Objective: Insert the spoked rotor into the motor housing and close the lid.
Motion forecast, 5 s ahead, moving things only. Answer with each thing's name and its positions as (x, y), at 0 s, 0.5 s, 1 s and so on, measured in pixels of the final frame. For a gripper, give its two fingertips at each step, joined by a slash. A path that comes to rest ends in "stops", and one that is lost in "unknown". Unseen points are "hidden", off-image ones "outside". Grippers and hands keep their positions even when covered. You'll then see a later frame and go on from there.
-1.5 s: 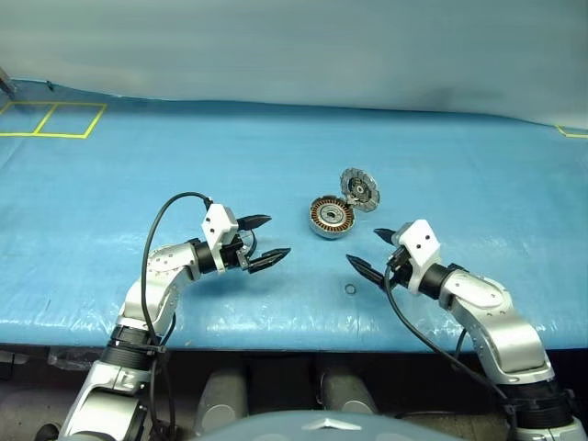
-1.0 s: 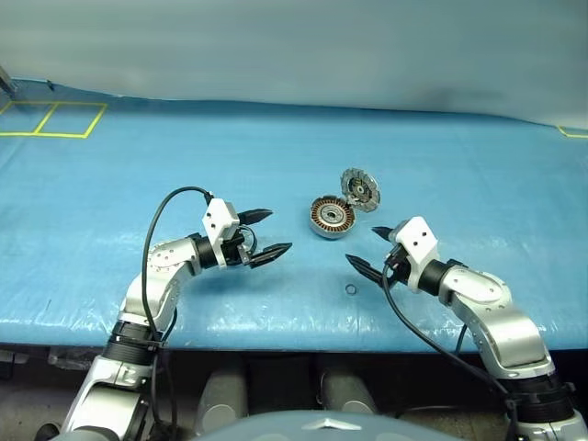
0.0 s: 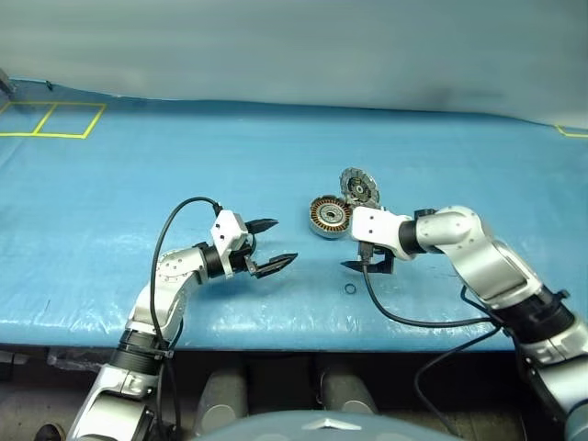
motor housing with copper coils: (332, 217) (331, 218) (330, 220) (318, 232) (295, 248) (286, 266) stops
round motor lid: (360, 189) (359, 190) (357, 191) (342, 200) (309, 215) (297, 222) stops
small metal ring: (350, 289) (350, 289) (350, 289) (350, 289) (350, 289) (350, 289) (350, 289) (350, 289) (350, 289) (350, 289) (335, 271)
left gripper: (278, 221)/(299, 255) (270, 224)/(290, 256) (261, 228)/(282, 258) (243, 223)/(266, 252) (229, 217)/(253, 246) (231, 220)/(254, 248) (242, 220)/(265, 249) (264, 232)/(281, 266) (277, 247)/(290, 285) (277, 251)/(289, 289) (274, 253)/(286, 290)
right gripper: (356, 230)/(340, 263) (347, 225)/(336, 252) (338, 220)/(331, 241) (321, 230)/(321, 248) (297, 248)/(307, 260) (287, 261)/(299, 274) (296, 244)/(304, 278) (361, 253)/(340, 289) (369, 270)/(342, 297) (353, 283)/(345, 291) (337, 266)/(329, 274)

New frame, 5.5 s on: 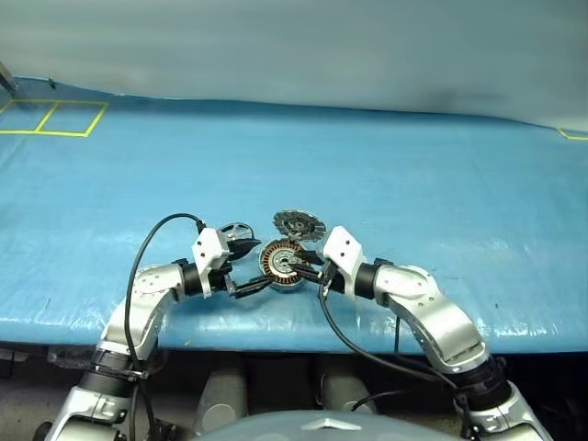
right gripper: (294, 254)/(288, 265) (286, 253)/(280, 263) stops

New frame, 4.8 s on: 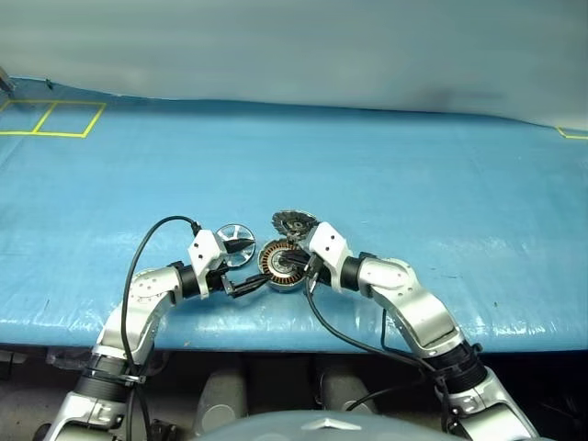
right gripper: (282, 253)/(279, 258) (282, 253)/(280, 259) (281, 253)/(279, 260) (281, 254)/(279, 260) (282, 256)/(280, 262) (286, 259)/(283, 265) (289, 262)/(287, 268) (293, 260)/(291, 265) (294, 258)/(292, 263) (289, 259)/(287, 263) (286, 263)/(283, 266)

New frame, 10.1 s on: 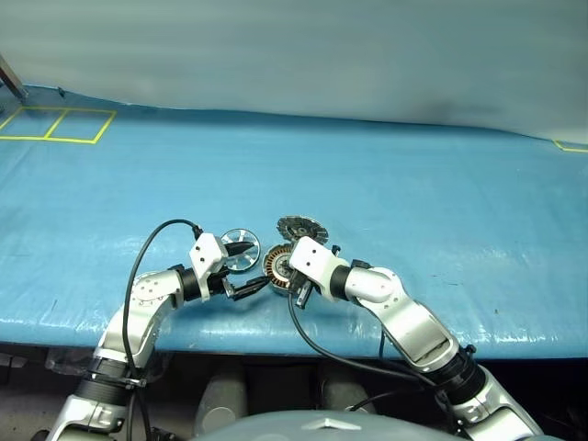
right gripper: (285, 264)/(283, 268) (286, 264)/(284, 268) (289, 264)/(288, 268) (298, 264)/(296, 268) (296, 263)/(294, 267) (293, 262)/(292, 267) (289, 263)/(288, 268) stops

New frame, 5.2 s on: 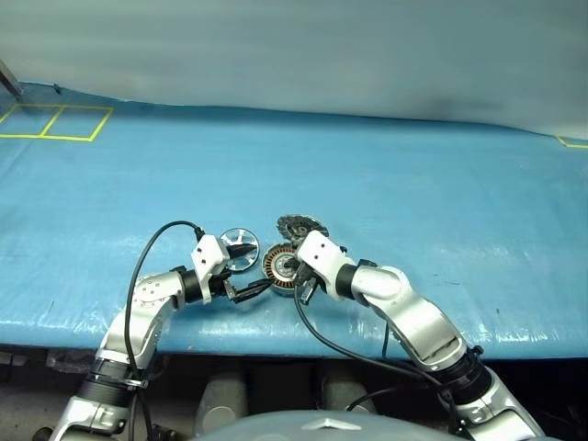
spoked rotor: (238, 250) (238, 250) (238, 250) (237, 249) (236, 249) (234, 247) (233, 245) (231, 245) (238, 245) (246, 244) (256, 242)
left gripper: (257, 247)/(275, 280) (257, 247)/(275, 280) (248, 229)/(266, 262) (243, 226)/(248, 260) (243, 228)/(236, 261) (243, 232)/(234, 261) (242, 233)/(236, 259) (242, 236)/(239, 254) (245, 235)/(243, 251) (250, 232)/(247, 249) (260, 229)/(257, 246)
right gripper: (286, 261)/(284, 266) (287, 260)/(285, 265) (286, 253)/(283, 257) (289, 260)/(286, 264) (287, 261)/(285, 265) (288, 260)/(286, 263) (291, 259)/(289, 263) (291, 258)/(289, 262) (302, 258)/(300, 261) (315, 257)/(313, 261) (322, 260)/(320, 264)

